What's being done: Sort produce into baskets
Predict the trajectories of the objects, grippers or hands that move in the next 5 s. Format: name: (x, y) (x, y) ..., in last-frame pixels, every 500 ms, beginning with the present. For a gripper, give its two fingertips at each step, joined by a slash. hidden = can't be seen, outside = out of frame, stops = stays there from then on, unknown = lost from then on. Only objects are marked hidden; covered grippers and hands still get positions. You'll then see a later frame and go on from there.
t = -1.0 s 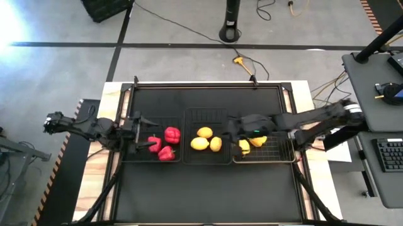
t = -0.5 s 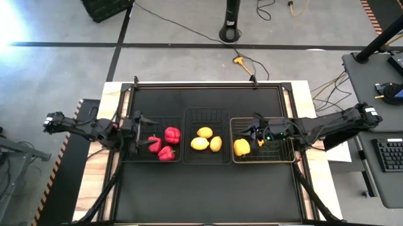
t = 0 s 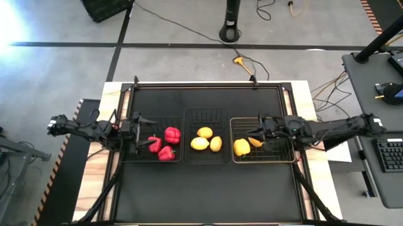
right gripper: (242, 132)/(242, 134) (255, 132)/(255, 133) (256, 135)/(256, 136) stops

